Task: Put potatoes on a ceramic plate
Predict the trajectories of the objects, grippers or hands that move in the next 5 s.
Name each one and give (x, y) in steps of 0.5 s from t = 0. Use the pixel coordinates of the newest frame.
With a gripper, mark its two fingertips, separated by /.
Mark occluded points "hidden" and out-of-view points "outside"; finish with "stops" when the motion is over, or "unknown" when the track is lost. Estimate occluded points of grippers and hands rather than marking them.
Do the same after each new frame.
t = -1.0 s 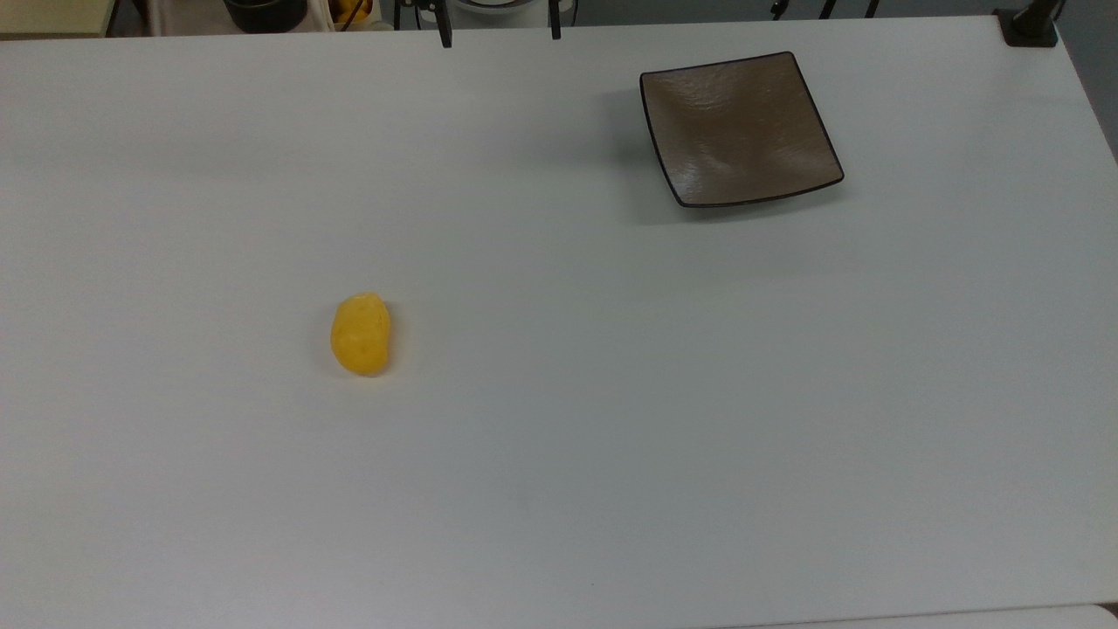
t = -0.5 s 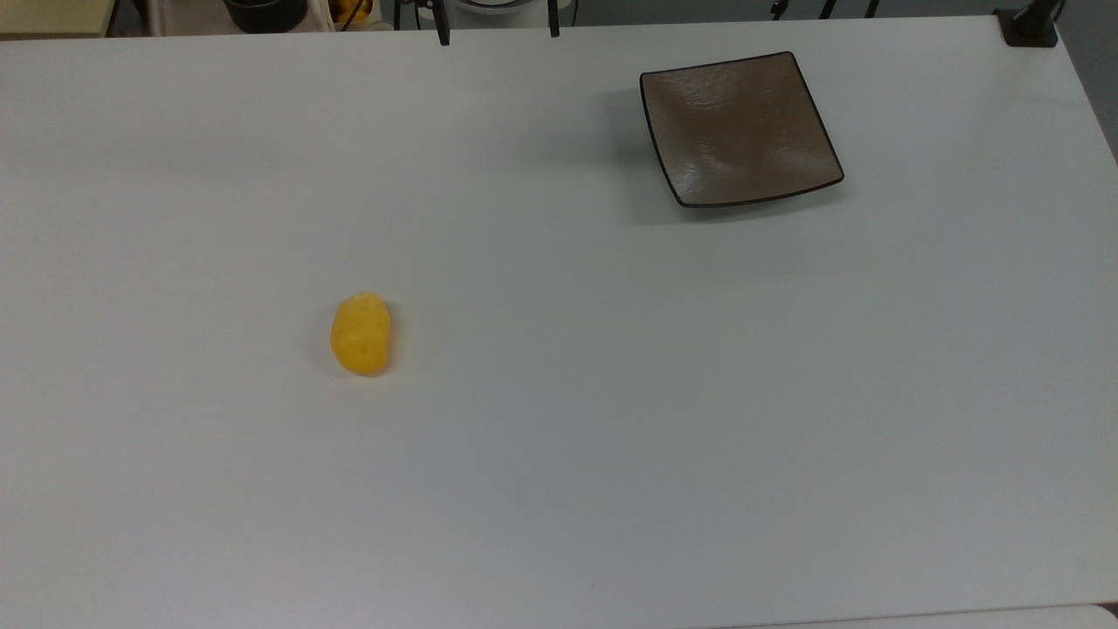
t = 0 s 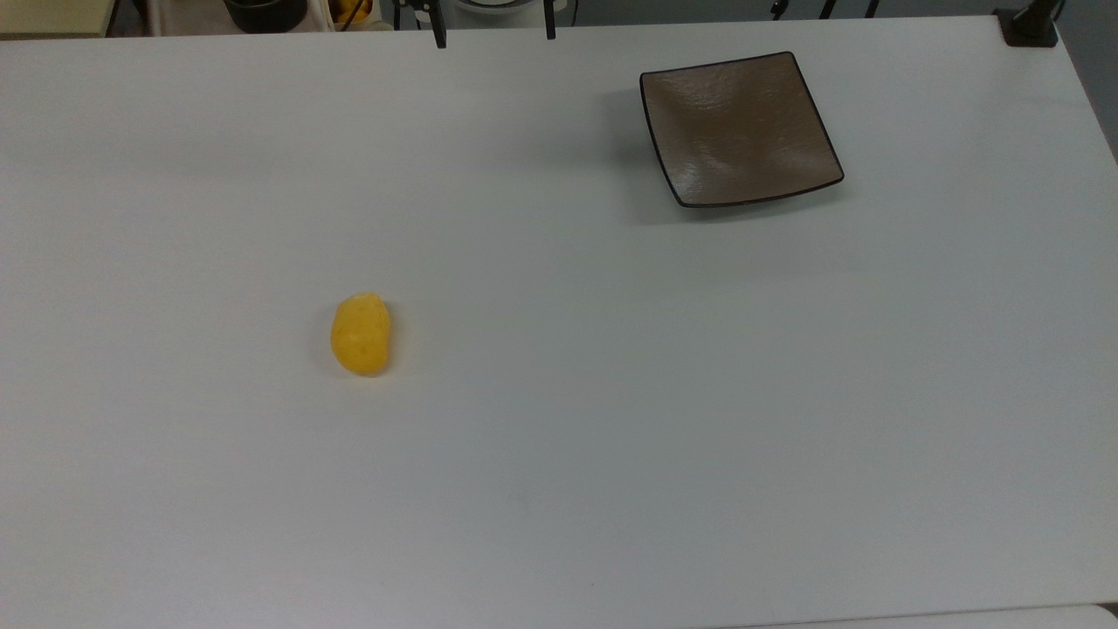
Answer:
yellow potato: (362, 334) (362, 334) (362, 334) (362, 334) (362, 334) (362, 334) (362, 334) (361, 333) (359, 332) (354, 276) (378, 132)
gripper: (446, 41)/(544, 32) (447, 51)/(544, 43) (390, 98)/(491, 94) (322, 203)/(420, 204) (315, 282)/(405, 284) (323, 315)/(406, 315) (317, 328)/(398, 327) (322, 333)/(399, 331) (334, 335)/(385, 334) (323, 300)/(378, 300) (345, 131)/(408, 128)

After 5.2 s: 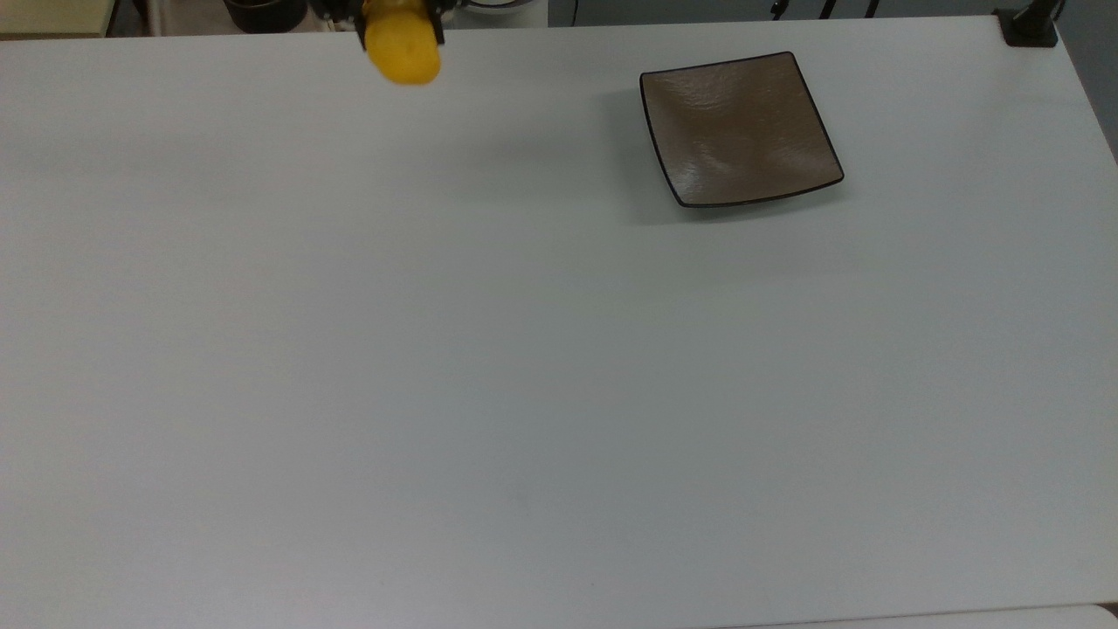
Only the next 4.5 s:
yellow potato: (402, 42) (495, 2) (654, 17) (735, 72) (743, 123) stops
gripper: (373, 42)/(436, 36) outside (628, 13)/(684, 4) (719, 80)/(769, 72) (716, 129)/(761, 122) (712, 134)/(761, 126) (698, 125)/(771, 116) (577, 35)/(669, 43) outside/(547, 3) (408, 14)/(506, 7)

